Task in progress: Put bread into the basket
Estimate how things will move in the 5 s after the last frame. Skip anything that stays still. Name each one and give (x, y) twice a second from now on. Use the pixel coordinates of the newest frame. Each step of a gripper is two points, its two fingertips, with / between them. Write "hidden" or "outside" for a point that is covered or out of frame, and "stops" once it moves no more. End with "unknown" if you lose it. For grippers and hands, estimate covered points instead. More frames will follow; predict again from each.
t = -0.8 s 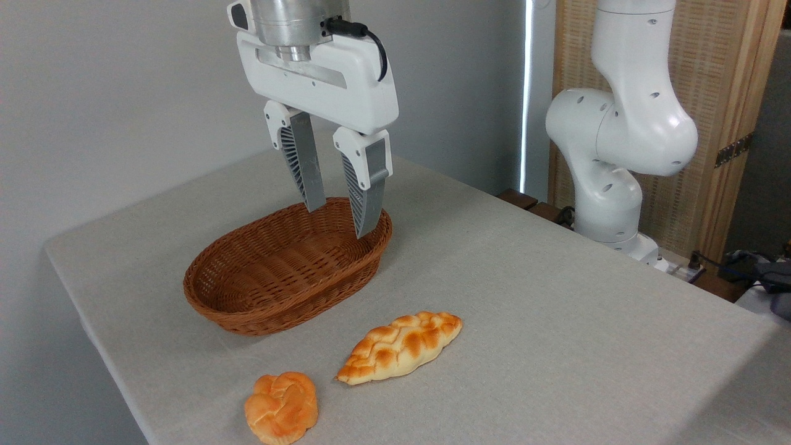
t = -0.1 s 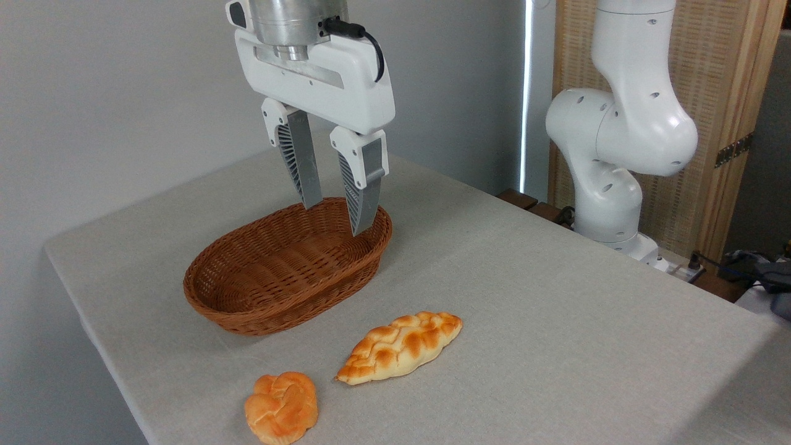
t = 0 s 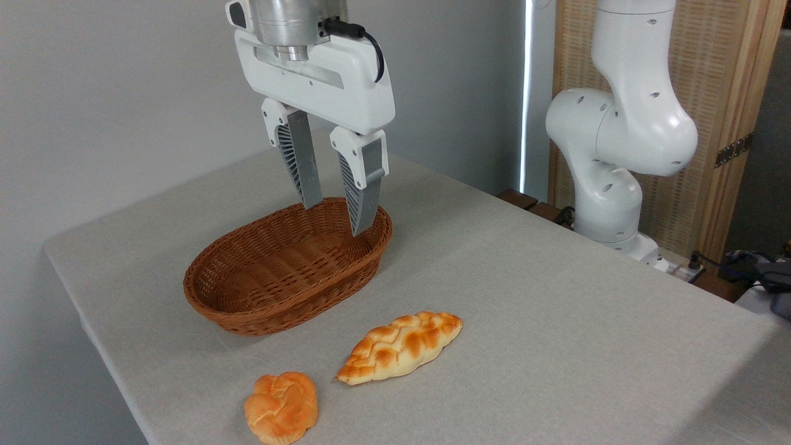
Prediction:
robot gripper: (313, 206)/(362, 232) (314, 219)/(361, 247) (303, 244)/(350, 273) (327, 254)/(372, 282) (350, 264)/(395, 291) (377, 279)/(420, 306) (406, 306)/(446, 337) (408, 307)/(448, 339) (402, 316)/(439, 347) (397, 323)/(432, 356) (394, 326)/(429, 360)

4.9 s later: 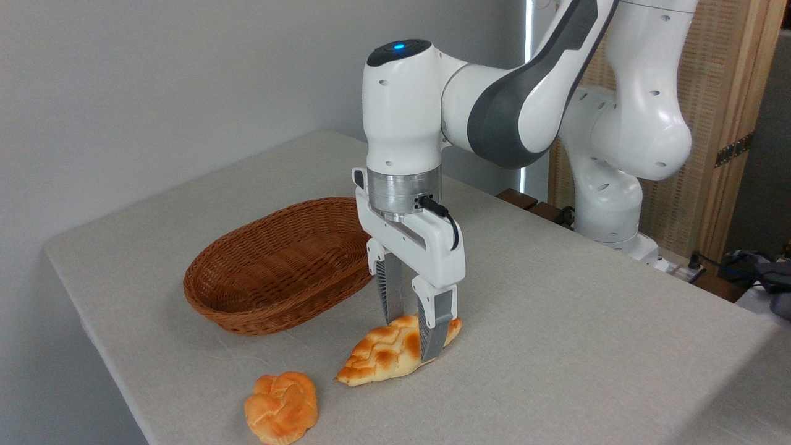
long braided bread loaf: (399, 350) (397, 351) (393, 345) (381, 317) (370, 288) (290, 249) (252, 272) (261, 277) (268, 282) stops
robot gripper: (394, 325)/(430, 360) (392, 328)/(423, 359) (388, 324)/(414, 352) (377, 296)/(402, 319) (366, 267)/(391, 287) (287, 233)/(304, 250) (247, 258)/(263, 276) (249, 259)/(272, 279) (253, 255)/(282, 277) (268, 230)/(301, 252) (277, 207)/(323, 233)

